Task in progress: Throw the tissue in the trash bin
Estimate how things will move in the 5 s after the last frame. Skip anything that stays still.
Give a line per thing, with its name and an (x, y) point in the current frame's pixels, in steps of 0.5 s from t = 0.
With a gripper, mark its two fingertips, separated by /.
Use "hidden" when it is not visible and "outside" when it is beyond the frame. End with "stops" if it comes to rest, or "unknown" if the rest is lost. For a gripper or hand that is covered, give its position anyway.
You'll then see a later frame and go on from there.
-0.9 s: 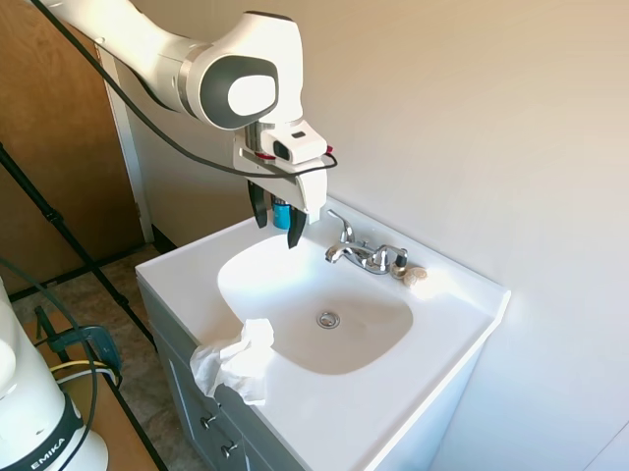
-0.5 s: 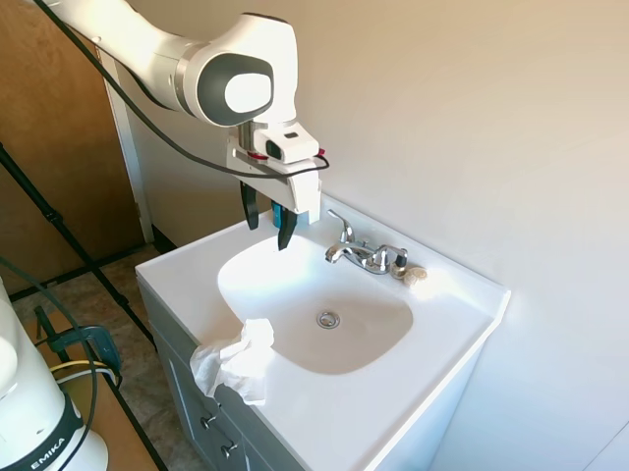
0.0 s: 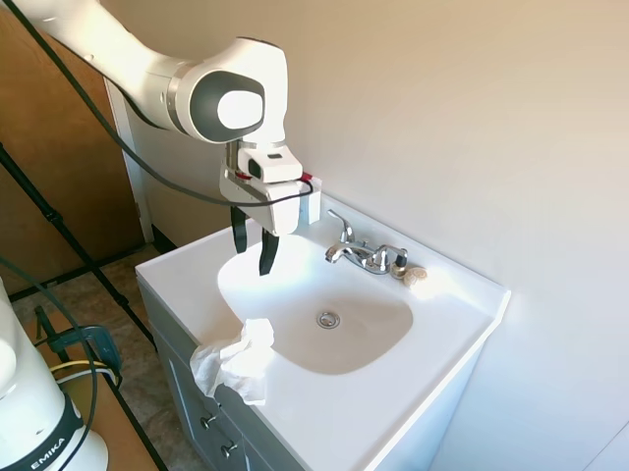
crumpled white tissue: (236, 362) (236, 362) (236, 362) (236, 362) (237, 362) (231, 312) (225, 262) (219, 215) (204, 211) (201, 223) hidden
robot gripper with black fingers: (242, 252)/(263, 275) (237, 300)/(256, 327) (239, 326)/(258, 353) (241, 335)/(258, 360) (244, 339)/(254, 352) (236, 292)/(244, 302) (229, 245)/(235, 252) (221, 201)/(225, 205) (204, 197)/(207, 201) (202, 208)/(207, 212) (200, 206)/(209, 213)

